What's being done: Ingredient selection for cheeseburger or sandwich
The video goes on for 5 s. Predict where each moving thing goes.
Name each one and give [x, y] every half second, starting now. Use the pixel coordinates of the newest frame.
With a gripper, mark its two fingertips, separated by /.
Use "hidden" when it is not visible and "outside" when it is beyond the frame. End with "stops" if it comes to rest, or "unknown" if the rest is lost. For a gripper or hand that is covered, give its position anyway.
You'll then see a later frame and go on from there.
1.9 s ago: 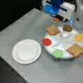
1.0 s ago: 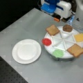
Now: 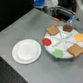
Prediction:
gripper: [45, 11]/[52, 12] [45, 12]/[51, 11] [47, 16]/[52, 13] [48, 23]/[53, 20] [48, 25]/[53, 20] [48, 25]/[52, 20] [48, 28]/[51, 23] [48, 28]/[51, 23] [48, 27]/[51, 24] [49, 26]/[50, 26] [49, 26]/[49, 26]

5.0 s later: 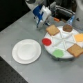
gripper: [49, 26]/[49, 26] [48, 27]/[50, 24] [48, 28]/[51, 23] [48, 29]/[51, 24] [45, 30]/[49, 24] [46, 32]/[49, 26] [46, 30]/[49, 25] [47, 29]/[49, 24] [49, 30]/[51, 25] [49, 30]/[51, 25] [49, 30]/[51, 27]

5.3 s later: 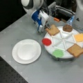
bread slice: [53, 30] [52, 30] [51, 29] [48, 25] [40, 22] [36, 25] [32, 30] [28, 40] [25, 46] [25, 48] [26, 49]
gripper: [50, 30]/[50, 29] [50, 30]/[50, 29] [48, 28]/[49, 27] [46, 24]/[46, 24] [37, 21]/[38, 20] [31, 20]/[31, 20] [30, 30]/[30, 30] [25, 39]/[26, 39] [22, 45]/[23, 45] [23, 46]/[23, 46] [23, 47]/[24, 47]

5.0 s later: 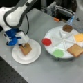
bread slice: [26, 49] [25, 50] [26, 51] stops
gripper: [23, 47]/[24, 47] [22, 47]/[25, 47] [20, 47]/[26, 47] [20, 46]/[26, 46] [20, 43]/[26, 43] [21, 38]/[27, 38] [24, 31]/[30, 33] [34, 27]/[42, 30] [42, 25]/[51, 30] [47, 25]/[56, 30] [51, 27]/[62, 31]

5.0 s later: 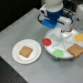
gripper: [51, 27]/[62, 31] [57, 29]/[68, 34] [57, 30]/[67, 36] [57, 32]/[67, 37] [57, 33]/[67, 38] [58, 34]/[68, 39] [59, 35]/[69, 40] [59, 36]/[69, 41] [59, 36]/[69, 41] [59, 35]/[69, 40] [60, 34]/[69, 39]

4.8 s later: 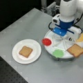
red tomato slice: [47, 42] [47, 42] [47, 42] [47, 42] [47, 42] [47, 42] [47, 42] [47, 42] [47, 44] [48, 45] [49, 46]
green lettuce leaf: [58, 53] [58, 53] [58, 53] [58, 53] [58, 53] [58, 53] [58, 53] [59, 53] [61, 54] [64, 54] [65, 54]
bread slice: [76, 50] [76, 50] [76, 50] [76, 50] [76, 50] [76, 50] [76, 50] [76, 50] [78, 49] [79, 47] [80, 46]
yellow cheese slice: [79, 38] [79, 38] [79, 38] [79, 38] [79, 38] [79, 38] [79, 38] [79, 37] [79, 35] [78, 34] hidden
gripper: [60, 35]/[69, 40] [60, 34]/[69, 40] [60, 34]/[67, 41] [60, 35]/[67, 42] [60, 36]/[67, 43] [60, 37]/[67, 43] [60, 37]/[67, 44] [60, 37]/[68, 43] [59, 37]/[68, 43] [58, 38]/[69, 42] [58, 39]/[69, 42]

